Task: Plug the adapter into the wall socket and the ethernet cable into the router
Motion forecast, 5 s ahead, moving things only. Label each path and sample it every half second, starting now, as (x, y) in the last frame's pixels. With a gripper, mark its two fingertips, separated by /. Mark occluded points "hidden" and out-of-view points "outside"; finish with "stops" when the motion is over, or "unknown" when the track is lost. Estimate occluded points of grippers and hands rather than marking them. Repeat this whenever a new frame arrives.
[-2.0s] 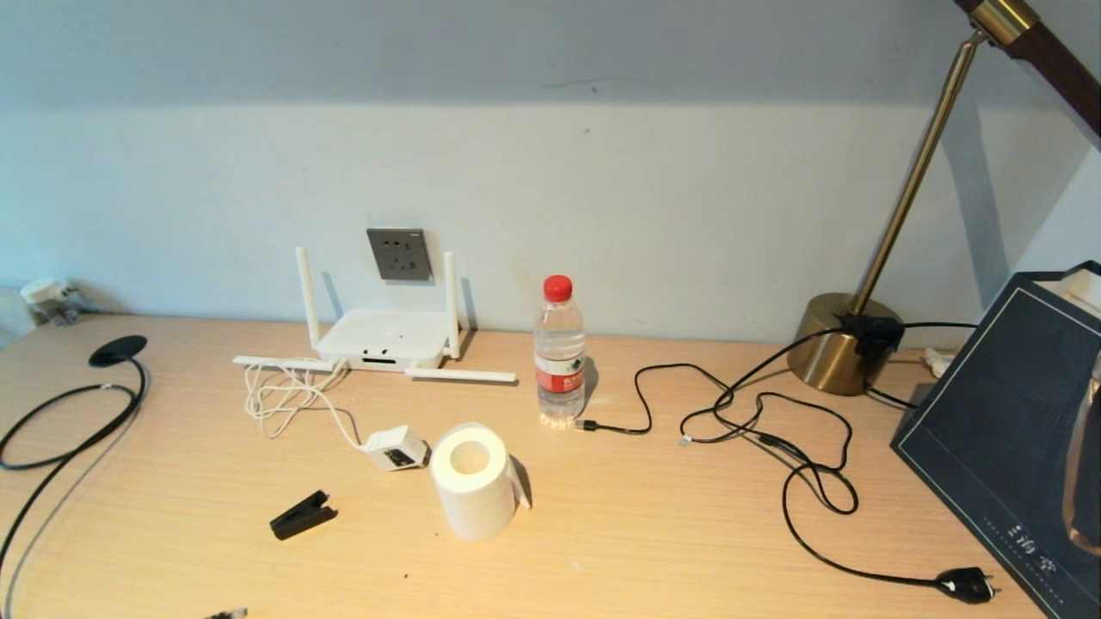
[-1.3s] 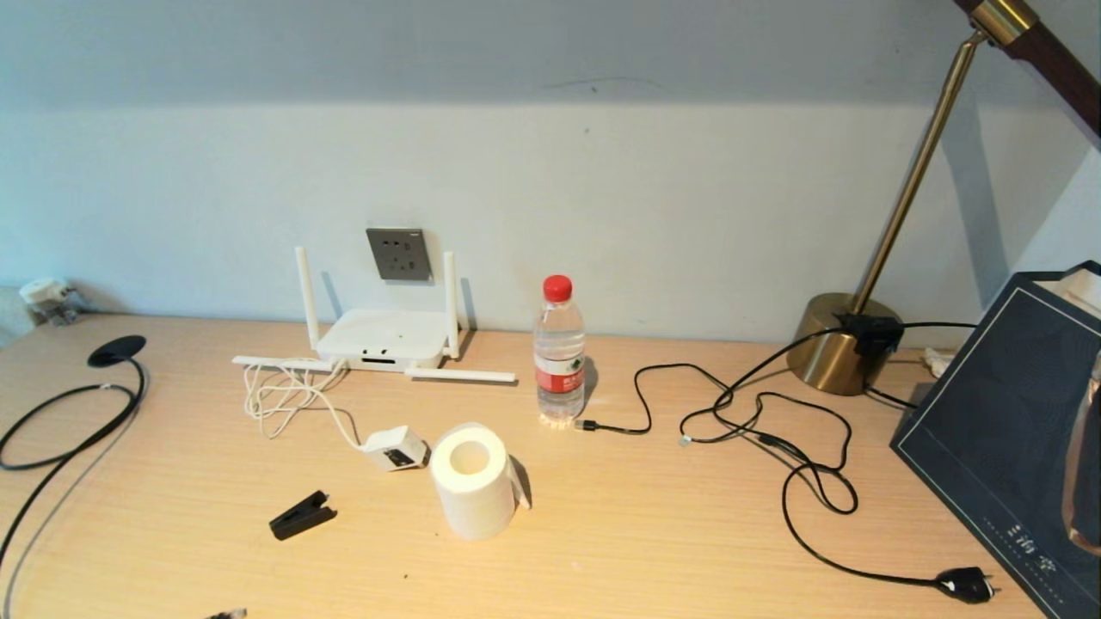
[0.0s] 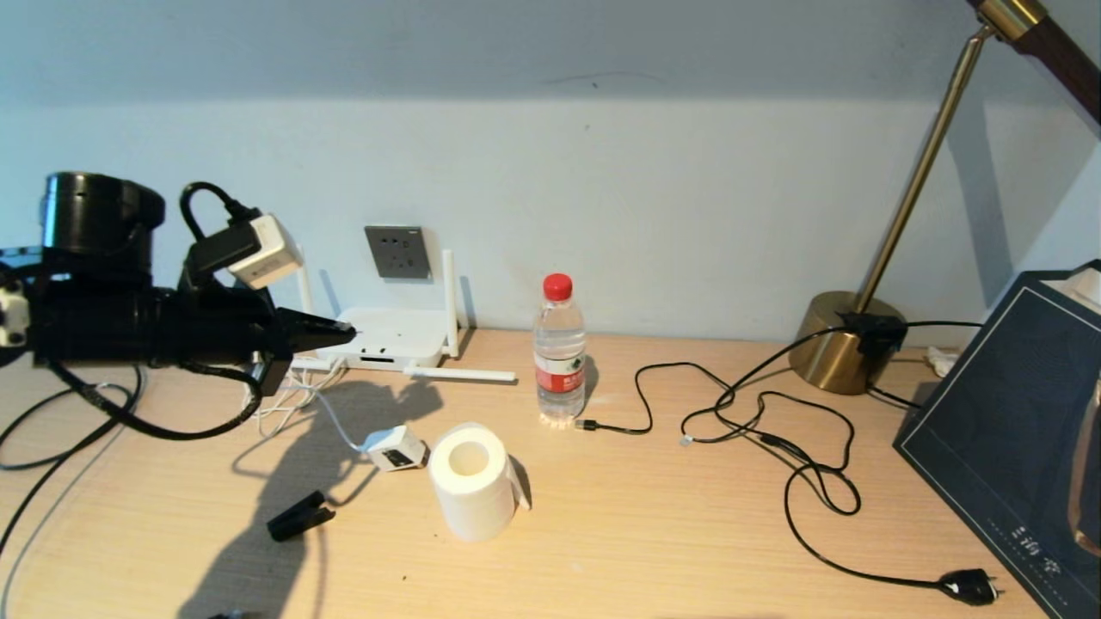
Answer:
white power adapter: (396, 449) (396, 449) (396, 449) (396, 449) (396, 449) (396, 449) (396, 449) (396, 447) (387, 405) (356, 352) (322, 298)
robot's left gripper: (351, 333)/(352, 335) (366, 374)/(368, 407) (379, 373)/(367, 438) (393, 404)/(366, 478) (406, 416)/(378, 492) (409, 416)/(384, 489) (411, 425)/(394, 478) (407, 443)/(401, 461) (404, 406)/(402, 424) (202, 316)/(209, 325) (140, 303)/(153, 311)

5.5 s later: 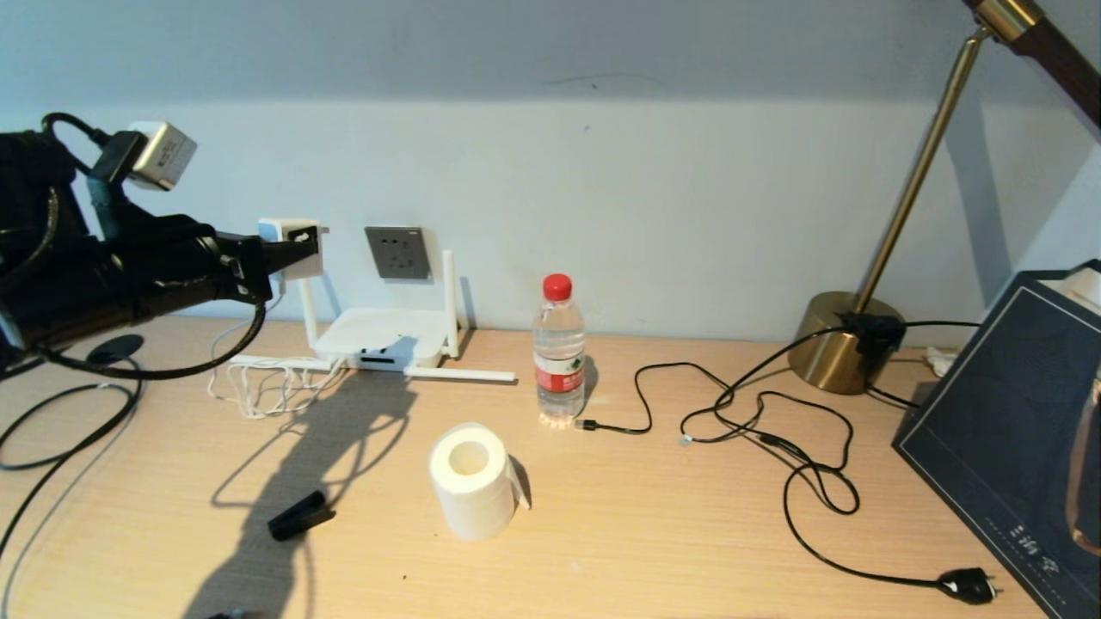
white power adapter: (291, 248) (340, 254) (356, 265) (360, 268) (365, 272) (369, 272) (374, 269) stops
robot's left gripper: (287, 246)/(307, 249) (335, 248)/(355, 246) (357, 262)/(375, 263) (362, 271)/(378, 273) (367, 273)/(383, 275) (372, 267)/(388, 269) (376, 264)/(392, 266) stops

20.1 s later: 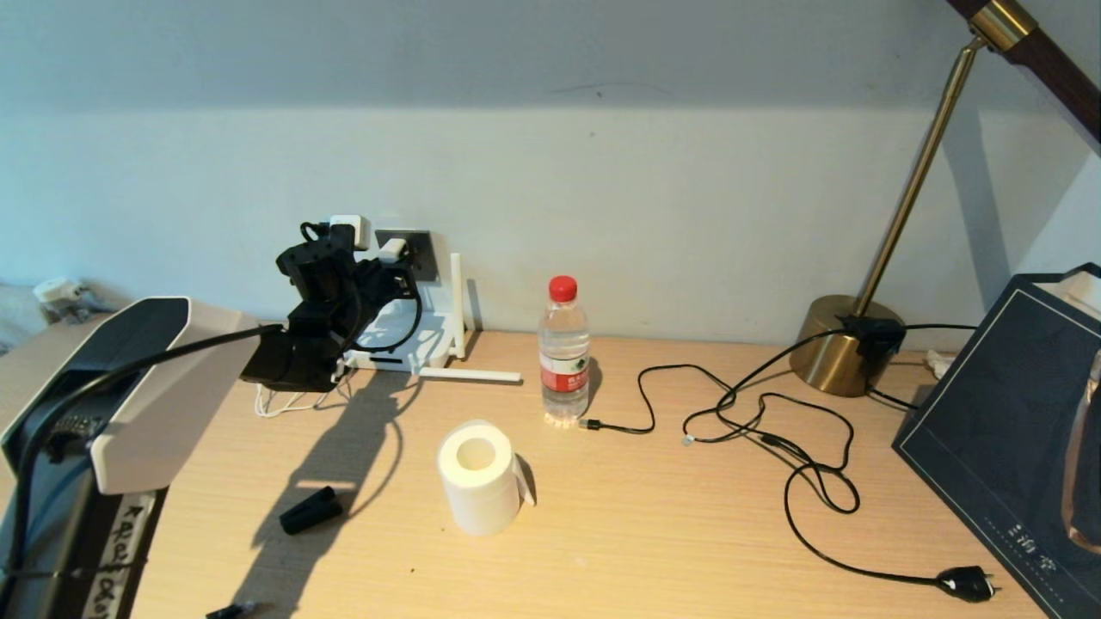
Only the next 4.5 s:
robot's left gripper: (399, 265)/(414, 265) (391, 263)/(423, 263) (383, 262)/(428, 262) (375, 253)/(429, 254) (354, 243)/(417, 244) (306, 216)/(386, 218) (245, 323)/(329, 384) (166, 599)/outside (138, 579)/outside (137, 573)/outside

